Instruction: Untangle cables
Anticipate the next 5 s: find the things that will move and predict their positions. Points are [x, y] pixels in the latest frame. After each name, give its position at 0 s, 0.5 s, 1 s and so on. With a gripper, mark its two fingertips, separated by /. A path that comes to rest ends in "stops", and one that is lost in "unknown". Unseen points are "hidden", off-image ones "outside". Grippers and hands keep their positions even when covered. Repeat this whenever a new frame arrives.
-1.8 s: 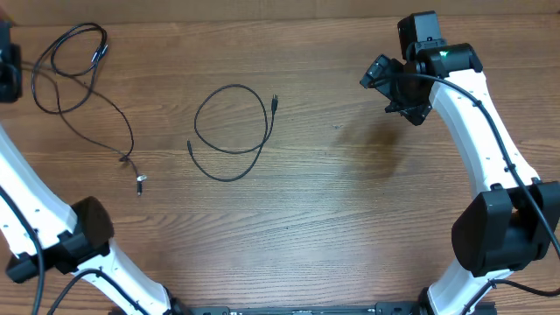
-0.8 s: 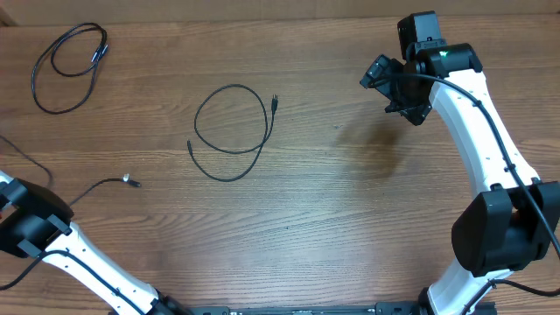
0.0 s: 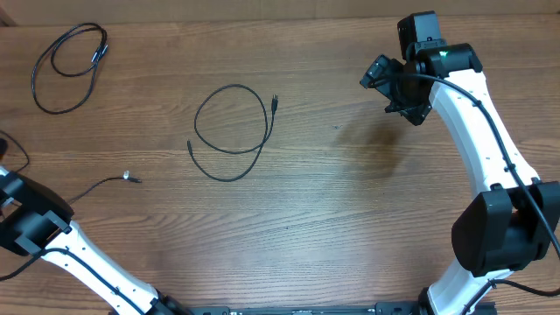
thin black cable with white tag: [39, 179] [39, 179] [39, 179] [43, 174] [47, 170] stops
robot's left gripper: outside [9, 179]/[40, 158] [38, 181]/[46, 176] [42, 172]/[42, 172] [59, 129]/[59, 128] [71, 132]/[71, 132] [73, 147]/[73, 135] [66, 162]/[74, 139] [42, 175]/[72, 143] [46, 166]/[74, 132] outside/[19, 136]

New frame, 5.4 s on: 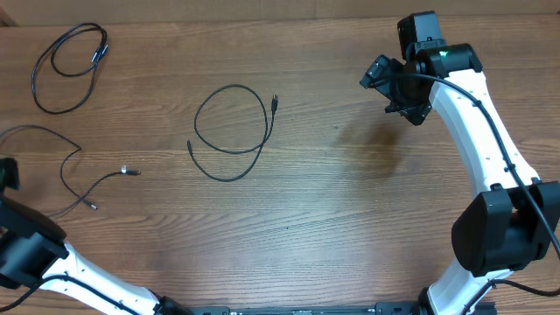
thin black cable with white tag: [51, 171] [51, 170] [51, 169] [52, 165] [51, 161] [49, 162] [47, 163] [47, 163] [48, 161] [49, 158] [51, 155]
robot's left gripper: [3, 233]/[19, 191] [47, 239]/[57, 201] [56, 217]/[58, 202] [40, 186]/[40, 185] [37, 170]/[37, 170] [16, 176]/[22, 135] [35, 189]/[49, 148] [56, 184]/[82, 151] [57, 187]/[82, 158] [86, 167]/[90, 161] [87, 166]/[96, 134]

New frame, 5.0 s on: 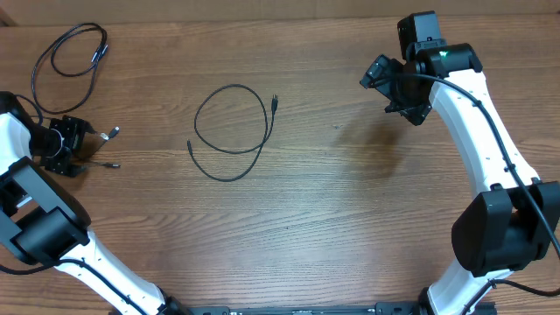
black USB cable with black plugs: [234, 135] [234, 135] [234, 135] [234, 135] [234, 135] [232, 136] [227, 123] [174, 106] [155, 123] [126, 154] [92, 192]
robot's left gripper: [87, 166]/[96, 134] [87, 148]/[101, 112] [100, 116]/[120, 79] [213, 119]/[248, 104] [243, 136]/[275, 146] [257, 141]/[257, 141] [251, 106]/[251, 106] [137, 61]/[137, 61] [95, 106]/[96, 105] [38, 144]/[38, 144] outside

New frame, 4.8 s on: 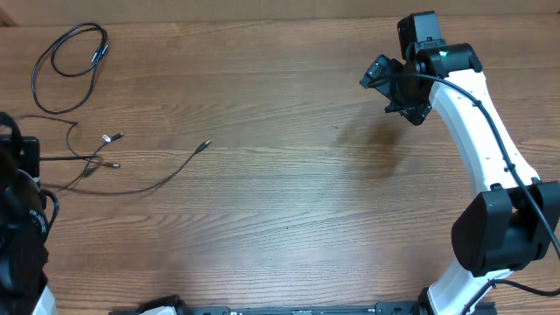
black USB cable with black plugs: [105, 173] [81, 221] [72, 237] [67, 232] stops
robot's left gripper: outside outside outside outside [34, 218]/[34, 217] [54, 246]/[56, 244] [52, 256]/[61, 244] [66, 248]/[77, 237] [93, 225]/[118, 207] [107, 194]/[135, 175] [124, 184]/[161, 170]

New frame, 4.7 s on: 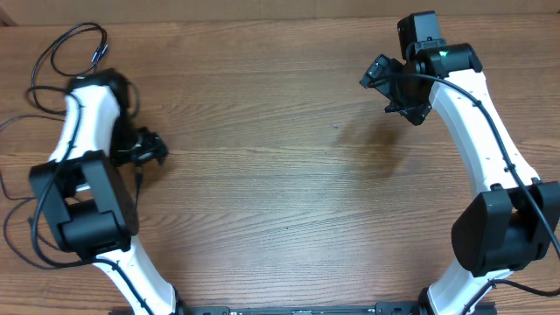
robot's left gripper: [126, 183]/[159, 166] [125, 185]/[158, 171] [138, 179]/[149, 174] [142, 192]/[142, 192] [94, 203]/[95, 203] [73, 220]/[74, 215] [81, 220]/[96, 180] [129, 152]/[168, 123] [168, 176]/[220, 169] [171, 173]/[223, 168] [175, 192]/[222, 206]

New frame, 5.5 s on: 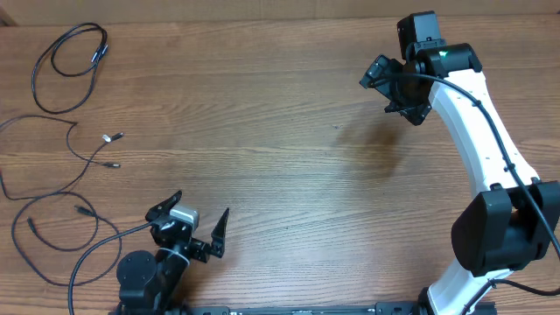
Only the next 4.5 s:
robot's left gripper: [182, 192]/[226, 206] [166, 179]/[212, 187] [149, 185]/[195, 183] stops
robot's right gripper: [368, 84]/[403, 110] [368, 84]/[403, 110] [368, 84]/[403, 110] [368, 84]/[403, 110] [368, 84]/[403, 110] [370, 84]/[405, 109] [383, 58]/[428, 71] [420, 117]/[467, 123] [420, 160]/[468, 160] [402, 177]/[449, 170]

